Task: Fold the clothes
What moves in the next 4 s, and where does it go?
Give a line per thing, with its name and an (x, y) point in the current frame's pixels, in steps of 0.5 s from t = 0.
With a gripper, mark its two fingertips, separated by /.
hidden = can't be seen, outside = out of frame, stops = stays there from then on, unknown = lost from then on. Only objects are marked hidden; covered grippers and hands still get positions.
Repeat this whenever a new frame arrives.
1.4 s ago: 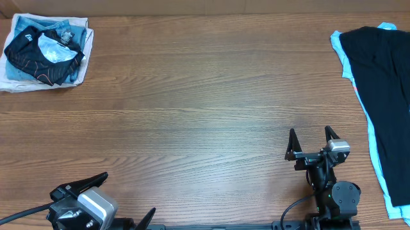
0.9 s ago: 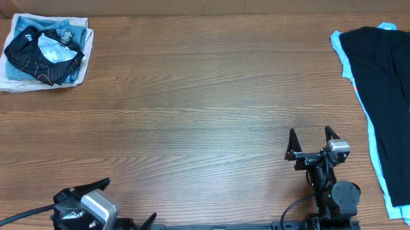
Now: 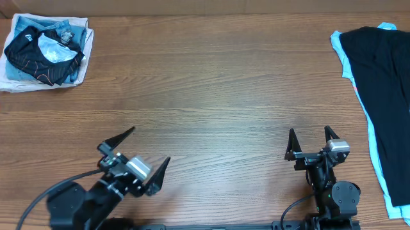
robot's left gripper: (133, 127)/(166, 154) (138, 128)/(168, 148) (109, 132)/(145, 135) (103, 136)/(139, 135) stops

